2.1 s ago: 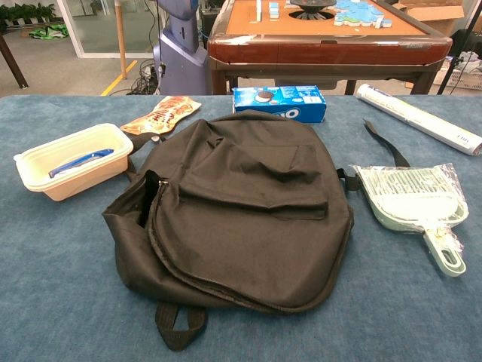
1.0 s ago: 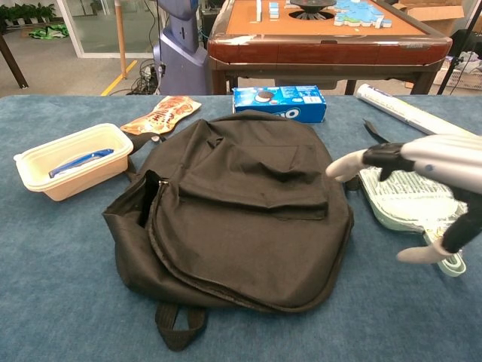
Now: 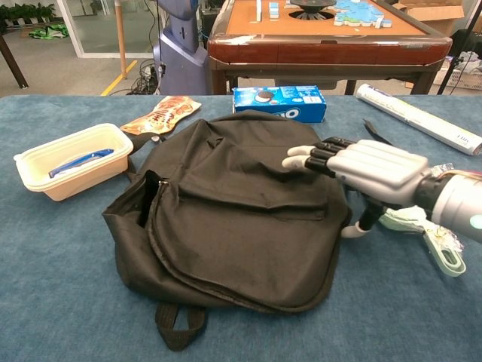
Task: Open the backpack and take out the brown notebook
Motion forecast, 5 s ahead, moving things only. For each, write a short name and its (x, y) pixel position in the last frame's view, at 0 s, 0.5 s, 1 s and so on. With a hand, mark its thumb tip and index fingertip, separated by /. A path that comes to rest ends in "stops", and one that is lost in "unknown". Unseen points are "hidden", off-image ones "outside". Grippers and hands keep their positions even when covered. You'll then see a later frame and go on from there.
black backpack: (232, 215) (221, 219) (215, 222) (215, 222) (214, 222) (215, 219) (222, 207) (229, 205) (232, 203) (232, 202) (238, 199)
brown spiral notebook: hidden hidden hidden hidden hidden (230, 217) (230, 211) (234, 210) (237, 208) (238, 209) (244, 208)
left robot hand: outside outside outside outside outside outside (68, 163)/(87, 149) (127, 206)/(152, 190) (156, 223)/(196, 203) (164, 231)/(221, 201) (176, 236)/(241, 201)
right robot hand: (343, 233)/(284, 164) (319, 247)/(252, 178) (307, 279)/(230, 199) (294, 289)/(207, 210) (266, 244)/(244, 242) (272, 140)/(254, 139) (307, 91)/(293, 85) (322, 89)/(308, 81) (323, 85)/(309, 78) (319, 82)/(306, 75) (316, 81)/(304, 74)

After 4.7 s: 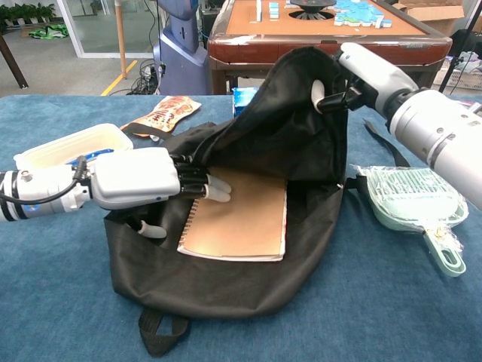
black backpack: (231, 201) (242, 198) (255, 195) (262, 195) (263, 195) (264, 194) (262, 192) (258, 191) (239, 205) (232, 218) (235, 218)
brown spiral notebook: (238, 209) (248, 207) (261, 203) (269, 200) (272, 198) (275, 198) (253, 189) (223, 171) (156, 112) (102, 98) (117, 92)
left robot hand: (164, 234)/(228, 198) (184, 238)/(250, 202) (203, 238)/(262, 198) (217, 232)/(263, 195) (225, 219)/(254, 207) (233, 210)/(252, 209) (210, 176)/(228, 167) (179, 134)/(195, 117) (89, 28)/(105, 18) (51, 0)/(69, 0) (82, 0)/(100, 0)
right robot hand: (317, 82)/(305, 75) (316, 80)/(304, 74) (318, 80)/(306, 74) (319, 83)/(307, 77) (318, 85)/(306, 79) (322, 84)/(310, 78) (326, 83)/(314, 77) (330, 84)/(317, 78) (323, 102)/(309, 94) (310, 181)/(285, 152) (376, 194)/(326, 94)

